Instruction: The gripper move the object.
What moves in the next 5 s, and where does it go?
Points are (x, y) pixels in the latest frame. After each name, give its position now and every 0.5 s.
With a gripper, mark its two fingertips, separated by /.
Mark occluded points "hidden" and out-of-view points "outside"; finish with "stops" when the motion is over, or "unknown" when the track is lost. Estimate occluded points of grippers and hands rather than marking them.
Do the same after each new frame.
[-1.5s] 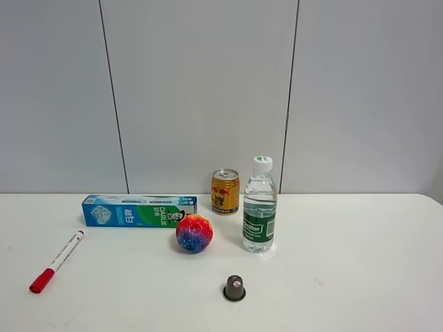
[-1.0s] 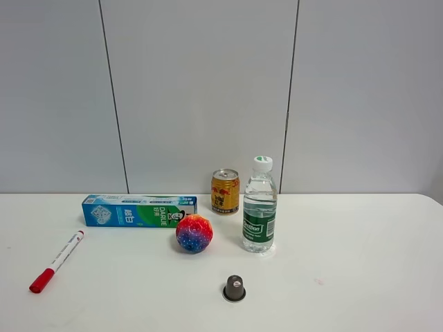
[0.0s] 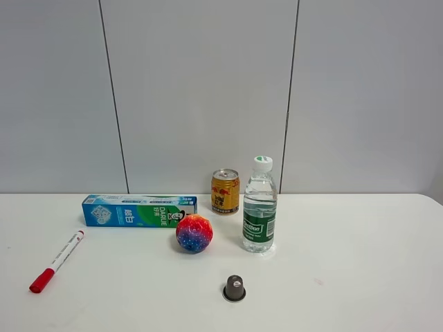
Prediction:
white marker with red cap: (57, 261) (57, 261) (57, 261) (57, 261) (57, 261) (57, 261) (57, 261) (57, 261) (57, 261) (61, 261) (63, 248)
black robot gripper: outside outside (37, 181)/(105, 172) (34, 208)/(99, 205) (32, 236)/(94, 239) (33, 250)/(93, 253) (35, 260)/(92, 263) (39, 263)/(92, 265) (48, 262)/(87, 264) (55, 262)/(79, 264) (59, 250)/(71, 251)

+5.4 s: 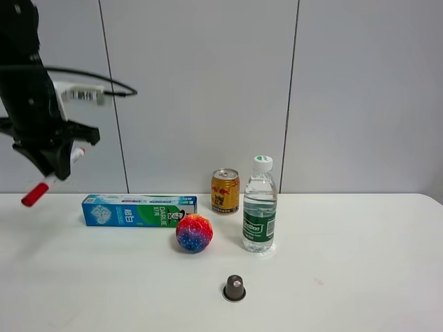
white marker with red cap: (54, 176) (122, 113) (271, 129) (315, 208) (308, 252) (290, 266) (288, 270) (287, 274) (288, 281) stops
black robot gripper: (50, 177)/(63, 180) (120, 119)/(128, 122) (269, 135)/(274, 139) (316, 212)/(322, 219) (311, 261)/(316, 269) (294, 275)/(298, 284) (292, 279)/(296, 287) (291, 262)/(296, 272) (289, 153)/(294, 159) outside outside

